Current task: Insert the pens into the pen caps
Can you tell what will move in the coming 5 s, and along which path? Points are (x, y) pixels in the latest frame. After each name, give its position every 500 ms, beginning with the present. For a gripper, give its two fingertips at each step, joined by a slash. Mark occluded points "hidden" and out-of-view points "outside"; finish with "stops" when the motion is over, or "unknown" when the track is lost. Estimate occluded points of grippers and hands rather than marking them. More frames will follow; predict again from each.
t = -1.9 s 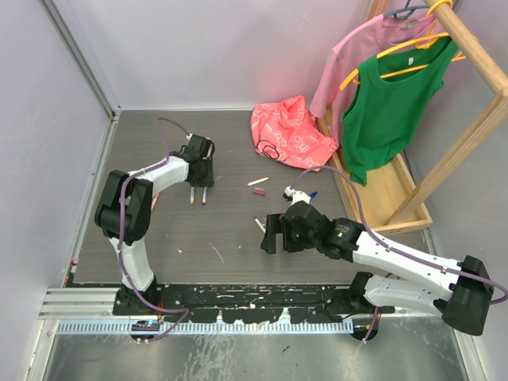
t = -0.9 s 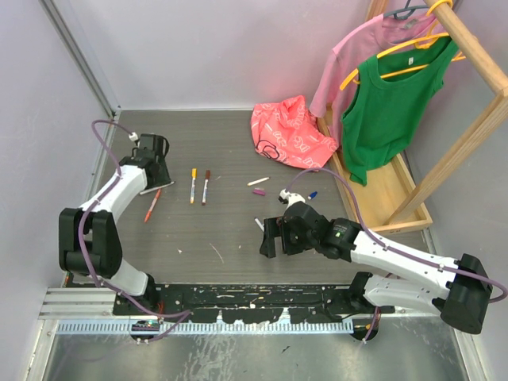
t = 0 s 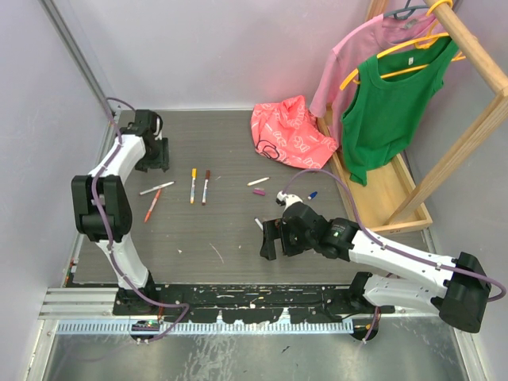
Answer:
robot's left gripper: (147, 171)/(163, 170) (147, 179)/(163, 181) (152, 179)/(165, 182) (155, 182)/(166, 185) (154, 184)/(165, 187) (153, 183)/(162, 186) (151, 181)/(158, 183) (154, 182)/(158, 183) (162, 175)/(166, 176) (165, 166)/(173, 168) (150, 174)/(163, 174)

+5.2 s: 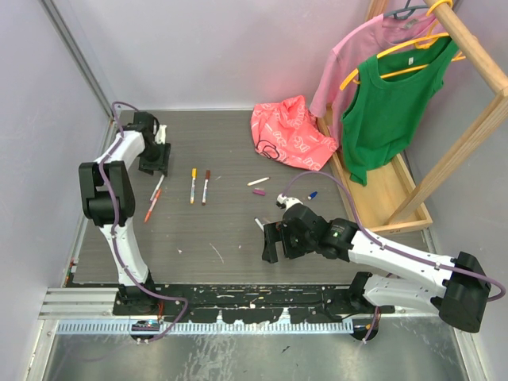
white pen with purple tip: (157, 187) (156, 189) (156, 189) (157, 185) (158, 181) (171, 170) (229, 188) (261, 198) (262, 195) stops
orange pen: (152, 205) (152, 205) (152, 205) (165, 210) (180, 216) (184, 217) (184, 217) (184, 217) hidden hidden hidden
robot's left gripper: (153, 174)/(166, 174) (156, 178)/(166, 178) (157, 180)/(166, 180) (160, 179)/(163, 179) (160, 177)/(162, 177) (167, 155)/(169, 155) (224, 164)/(226, 164) (263, 186)/(264, 186) (262, 184)/(264, 184) (263, 185)/(267, 186) (267, 196)/(272, 198)
robot's right gripper: (264, 257)/(288, 250) (264, 257)/(288, 251) (264, 257)/(288, 251) (264, 257)/(288, 250) (264, 254)/(288, 248) (267, 247)/(291, 241) (270, 224)/(292, 221) (266, 218)/(280, 213) (261, 217)/(265, 215) (259, 217)/(260, 216) (259, 217)/(261, 216)

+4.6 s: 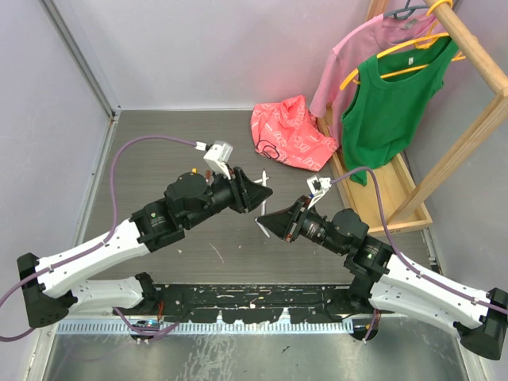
white pen with purple tip: (264, 192) (264, 192) (263, 192) (231, 193) (202, 195) (195, 201) (189, 205) (189, 205) (189, 205) (187, 204) (185, 204)
robot's left gripper: (264, 188)/(271, 190) (268, 197)/(271, 198) (266, 198)/(268, 198) (227, 185)/(229, 185) (202, 199)/(203, 200) (191, 208)/(193, 209) (189, 209)/(191, 210) stops
robot's right gripper: (259, 217)/(261, 216) (259, 216)/(261, 215) (257, 218)/(265, 214) (262, 214)/(275, 211) (254, 206)/(275, 205) (252, 193)/(274, 197) (250, 190)/(271, 195) (253, 192)/(270, 196) (252, 192)/(268, 195) (254, 192)/(266, 193) (257, 195)/(269, 194)

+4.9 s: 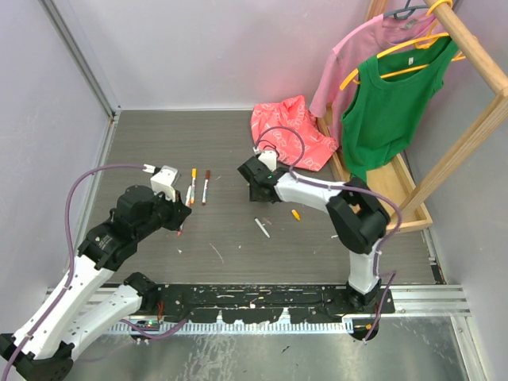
white pen with purple tip: (186, 204) (180, 202) (173, 200) stops
robot's left gripper: (187, 208)/(189, 209) (181, 205)/(183, 206) (174, 203)/(176, 203) stops
robot's right gripper: (258, 196)/(270, 196) (250, 216)/(261, 210) (241, 247)/(248, 236) (245, 255)/(250, 243) (240, 256)/(248, 239) (233, 240)/(250, 233) (229, 245)/(247, 244) (230, 241)/(247, 232) (240, 241)/(255, 231) (235, 251)/(249, 237) (240, 254)/(251, 240)

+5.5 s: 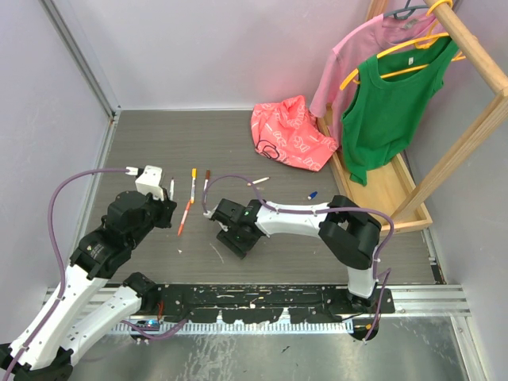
white pen with purple tip: (171, 199) (171, 199) (171, 199) (169, 201) (168, 202) (168, 202) (167, 202) (168, 202) (168, 202) (167, 210) (173, 214)
robot's left gripper: (172, 202)/(174, 203) (172, 202)/(174, 203) (172, 202)/(174, 203) (170, 203)/(172, 203) (170, 203)/(172, 203) (169, 203)/(171, 203) (169, 202)/(171, 203) (169, 202)/(171, 203) (169, 202)/(171, 203) (168, 211)/(171, 211) (176, 217)/(178, 217)
robot's right gripper: (241, 256)/(250, 244) (241, 254)/(250, 245) (235, 242)/(248, 241) (249, 242)/(261, 247) (245, 244)/(261, 250) (241, 240)/(259, 237) (244, 240)/(256, 230) (248, 248)/(256, 239) (251, 249)/(256, 243) (253, 248)/(256, 245) (258, 230)/(261, 228)

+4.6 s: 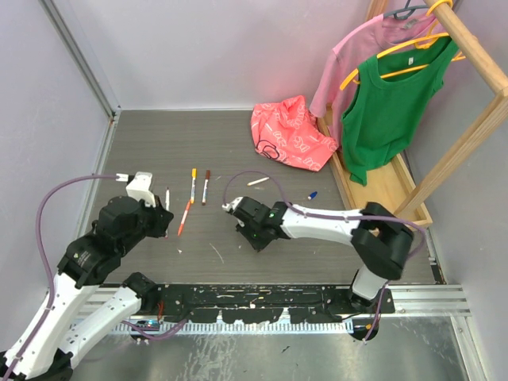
white pen with purple tip: (167, 212) (175, 215) (200, 216) (244, 236) (249, 232) (254, 235) stops
robot's left gripper: (169, 214)/(171, 214) (178, 217)/(179, 217) (202, 216)/(203, 216) (249, 237)/(250, 238) (251, 234)/(252, 234) (258, 238)/(258, 239) stops
robot's right gripper: (255, 246)/(258, 243) (260, 226)/(264, 224) (269, 201)/(272, 200) (277, 197)/(279, 196) (275, 196)/(276, 196) (271, 199)/(273, 198) (270, 200)/(272, 200) (267, 202)/(269, 202) (265, 205)/(267, 205) (271, 198)/(272, 198) (267, 200)/(269, 200)

